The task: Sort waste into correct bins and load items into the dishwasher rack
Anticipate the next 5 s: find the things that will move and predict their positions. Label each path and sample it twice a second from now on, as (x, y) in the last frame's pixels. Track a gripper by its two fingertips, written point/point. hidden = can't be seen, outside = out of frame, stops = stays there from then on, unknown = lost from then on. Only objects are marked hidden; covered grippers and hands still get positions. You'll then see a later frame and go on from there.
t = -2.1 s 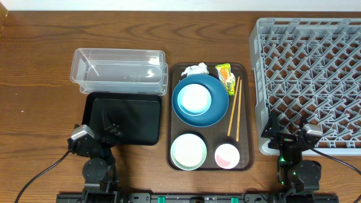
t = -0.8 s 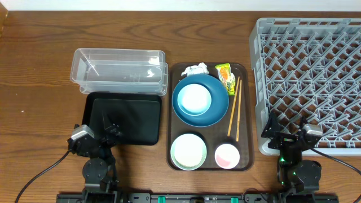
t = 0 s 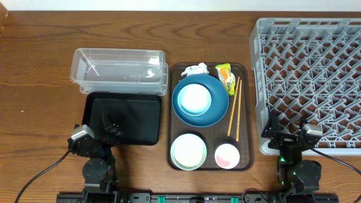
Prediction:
pink cup: (227, 156) (227, 156) (227, 156) (227, 156) (227, 156) (227, 156) (221, 139) (209, 104) (197, 92) (192, 92) (193, 86)
left gripper: (77, 125)/(104, 112) (98, 115)/(126, 111) (135, 103)/(152, 103) (175, 90)/(179, 93) (212, 128)/(207, 136) (225, 150)/(218, 156) (216, 133)/(210, 137) (198, 99)/(195, 103) (182, 85)/(181, 89) (177, 83)/(176, 88) (180, 79)/(179, 82)
right gripper: (273, 112)/(303, 117) (263, 113)/(292, 113) (259, 108)/(272, 98) (255, 102)/(252, 82) (264, 105)/(259, 87) (265, 107)/(260, 91) (263, 107)/(258, 90) (246, 102)/(248, 84) (217, 105)/(224, 81) (205, 116)/(210, 84) (203, 116)/(214, 82)

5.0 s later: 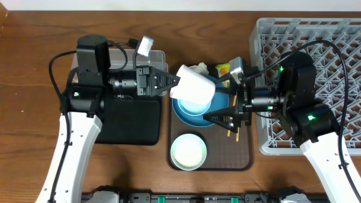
pink cup: (192, 86) (206, 86) (247, 81) (272, 92) (288, 114) (300, 131) stops
small light blue bowl: (194, 100) (194, 100) (194, 100) (194, 100) (194, 100) (194, 100) (194, 100) (204, 97) (256, 82) (292, 73) (319, 70)
left gripper: (180, 78)/(179, 82) (182, 79)/(180, 84) (176, 75)/(176, 82) (169, 79)/(169, 87) (159, 89)/(160, 96) (151, 98)/(152, 105) (147, 102)/(148, 109) (144, 105)/(144, 112) stops
right gripper: (203, 117)/(214, 82) (212, 103)/(220, 79) (249, 95)/(259, 78) (269, 96)/(280, 81) (279, 102)/(291, 88) (278, 106)/(290, 94) (237, 103)/(246, 97) (214, 98)/(220, 98) (259, 88)/(265, 87) (296, 80)/(299, 77) (328, 72)/(326, 68)

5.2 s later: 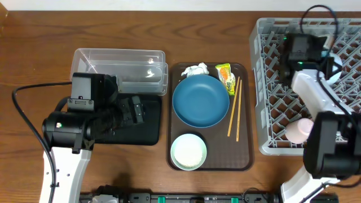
small light blue bowl: (329, 68) (329, 70) (312, 82) (311, 83) (310, 84) (309, 85) hidden (309, 85) (309, 85) hidden hidden
dark blue plate: (200, 100) (200, 100) (200, 100) (207, 96) (214, 91) (242, 74) (335, 23) hidden (349, 67) (324, 72) (300, 77)
right gripper: (340, 69)/(337, 64) (342, 71)/(339, 67) (302, 76)/(299, 61) (279, 81)/(278, 69) (257, 86)/(258, 78) (257, 80)/(259, 75) (333, 43)/(337, 38) (359, 61)/(359, 54) (355, 66)/(353, 61) (307, 73)/(305, 62) (241, 90)/(240, 73)

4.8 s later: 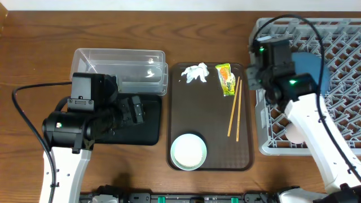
wooden chopstick: (234, 107) (234, 107) (234, 107) (234, 107) (233, 107) (240, 101) (258, 88) (275, 75) (276, 78) (272, 85) (269, 90)
wooden chopstick: (239, 111) (239, 111) (239, 111) (239, 111) (241, 110) (244, 110) (244, 110) (243, 110) (243, 110) (243, 110) (246, 106)
right gripper: (250, 87)/(249, 69) (226, 93)/(225, 78) (219, 93)/(219, 79) (222, 101)/(229, 95) (226, 107)/(236, 107) (237, 106)/(242, 106) (254, 97)/(259, 96) (271, 88)/(276, 86) (262, 95)/(268, 93) (247, 106)/(255, 103) (237, 113)/(247, 108)

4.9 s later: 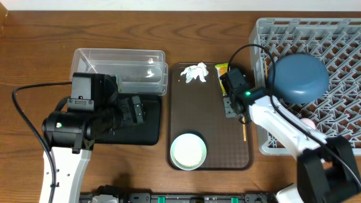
wooden chopstick: (243, 110) (257, 92) (271, 74) (279, 60) (269, 90) stops
left gripper: (144, 105)/(144, 112) (144, 105)/(144, 112) (144, 105)/(144, 112) (144, 105)/(144, 112) (144, 105)/(144, 112) (144, 105)/(144, 112) (144, 105)/(144, 112) (144, 105)/(144, 112) (144, 105)/(144, 112) (144, 105)/(144, 112) (156, 95)/(157, 102)
right gripper: (234, 116)/(244, 111) (250, 100)/(258, 97) (266, 85)/(272, 83) (275, 73)/(280, 72) (261, 87)/(268, 80) (257, 117)/(253, 92) (265, 124)/(285, 111) (265, 125)/(296, 117) (261, 123)/(293, 114) (257, 122)/(290, 112) (256, 121)/(290, 111)

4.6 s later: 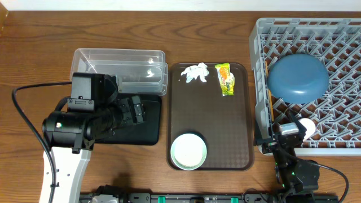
crumpled white napkin: (195, 72) (195, 72) (195, 72) (196, 72) (199, 72) (172, 65) (152, 63) (149, 67) (146, 72) stops
yellow snack wrapper: (226, 79) (226, 79) (226, 79) (226, 79) (226, 79) (226, 79) (226, 79) (226, 78) (227, 78) (228, 80) (209, 69)
left gripper: (144, 105)/(144, 112) (159, 92)/(160, 99) (174, 81)/(177, 88) (186, 73)/(197, 80) (196, 72)/(202, 74) (168, 66)/(174, 68) (164, 65)/(172, 68) (188, 70)/(199, 75) (212, 76)/(226, 82) (220, 80)/(228, 84) (203, 71)/(208, 74)

